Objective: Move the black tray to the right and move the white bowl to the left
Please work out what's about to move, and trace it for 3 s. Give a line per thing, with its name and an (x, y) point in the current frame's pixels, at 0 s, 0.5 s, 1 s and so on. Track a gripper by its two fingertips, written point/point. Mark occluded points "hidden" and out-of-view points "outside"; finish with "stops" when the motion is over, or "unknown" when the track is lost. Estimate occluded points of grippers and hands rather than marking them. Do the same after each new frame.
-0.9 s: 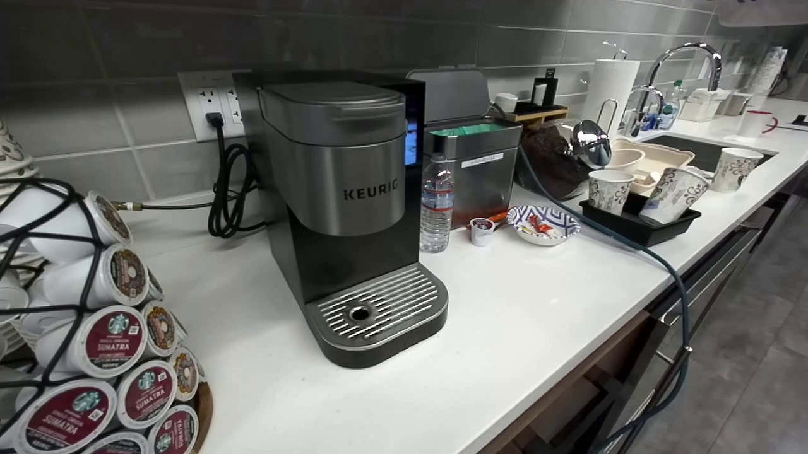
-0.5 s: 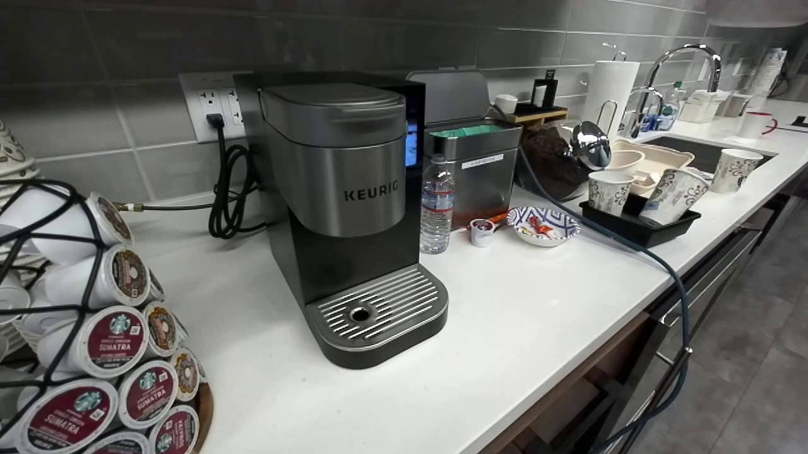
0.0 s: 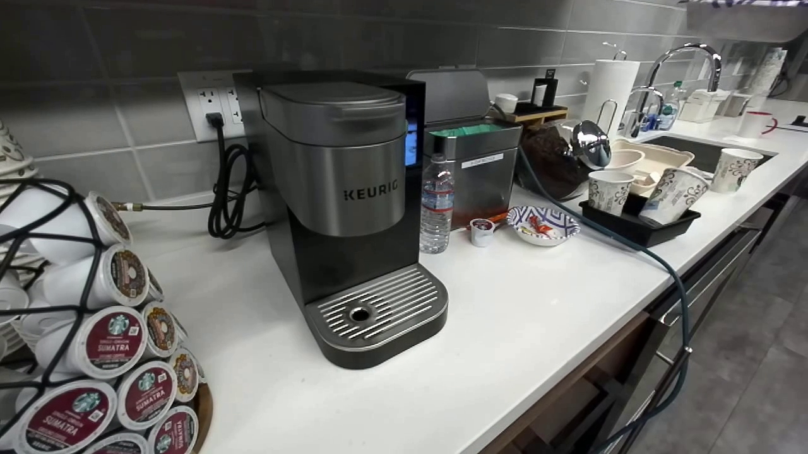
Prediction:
white and purple patterned bowl with nuts: (747, 14) (670, 97) (665, 95) (578, 158) (535, 222) (518, 247) (501, 272)
gripper: (777, 23)/(777, 21) (700, 90)/(700, 89) (697, 88)/(696, 87) (612, 158)/(611, 157) (572, 216)/(571, 215) (555, 245)/(554, 245) (538, 265)/(537, 264)

